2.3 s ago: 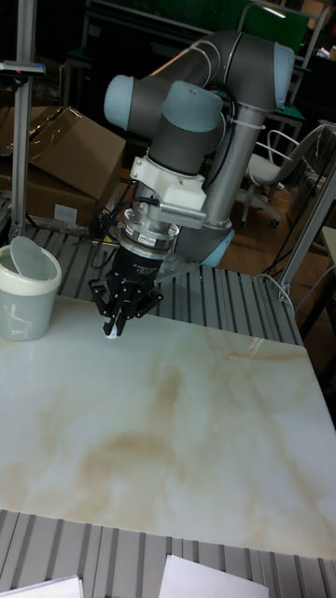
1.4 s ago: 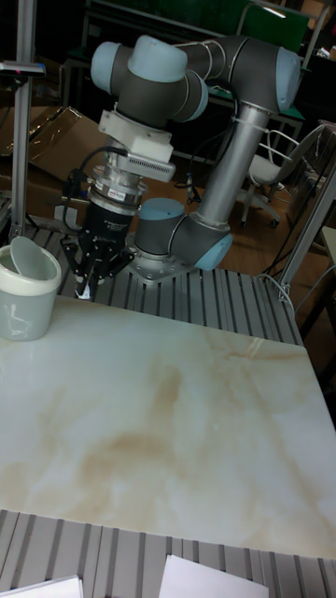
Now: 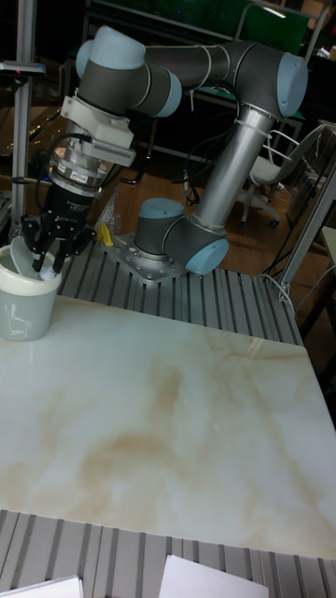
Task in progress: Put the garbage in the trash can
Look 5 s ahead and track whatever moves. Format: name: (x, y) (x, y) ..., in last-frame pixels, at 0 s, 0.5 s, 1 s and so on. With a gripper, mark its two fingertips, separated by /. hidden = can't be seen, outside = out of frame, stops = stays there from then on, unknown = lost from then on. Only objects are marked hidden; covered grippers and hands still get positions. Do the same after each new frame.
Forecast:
gray swing lid: (29, 260) (30, 260) (30, 260) (30, 260) (30, 260) (30, 260) (30, 260) (29, 259) (21, 256) (18, 255) (21, 256)
black two-finger gripper: (36, 271)/(56, 272) (34, 268)/(59, 269) (31, 265)/(60, 265) (26, 262)/(53, 263) (28, 260)/(51, 261) (40, 260)/(55, 261) (44, 259)/(52, 260) (38, 257)/(42, 258) (16, 252)/(20, 253) (10, 249)/(14, 250) (15, 250)/(20, 251)

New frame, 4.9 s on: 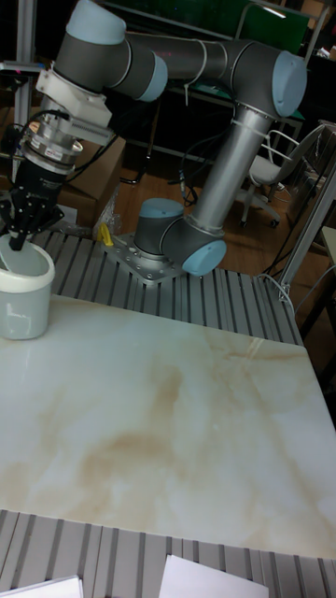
gray swing lid: (20, 256) (26, 258) (30, 260) (29, 262) (28, 263) (30, 266) stops
gray trash can with white rim: (23, 290) (25, 292) (26, 293) (26, 293) (26, 293) (28, 296) (29, 297) (28, 296) (28, 296) (29, 295) (29, 293)
black two-finger gripper: (13, 249)/(18, 250) (24, 252)/(28, 253) (30, 255)/(35, 256) (22, 257)/(26, 259) (13, 260)/(17, 261) (11, 264)/(16, 265) (15, 263)/(20, 264) (19, 259)/(23, 260) (16, 264)/(20, 266) (19, 262)/(23, 263) (27, 254)/(32, 255)

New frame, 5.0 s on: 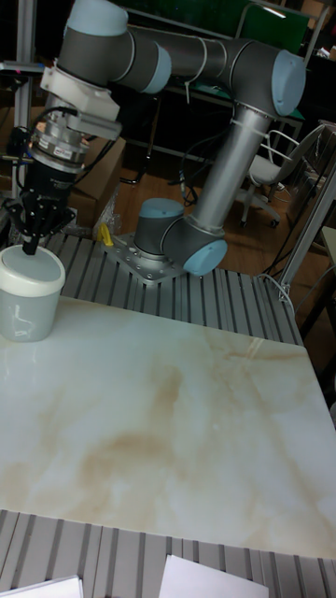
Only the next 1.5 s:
black two-finger gripper: (27, 254)/(32, 255) (43, 269)/(48, 270) (64, 287)/(69, 288) (85, 306)/(90, 307)

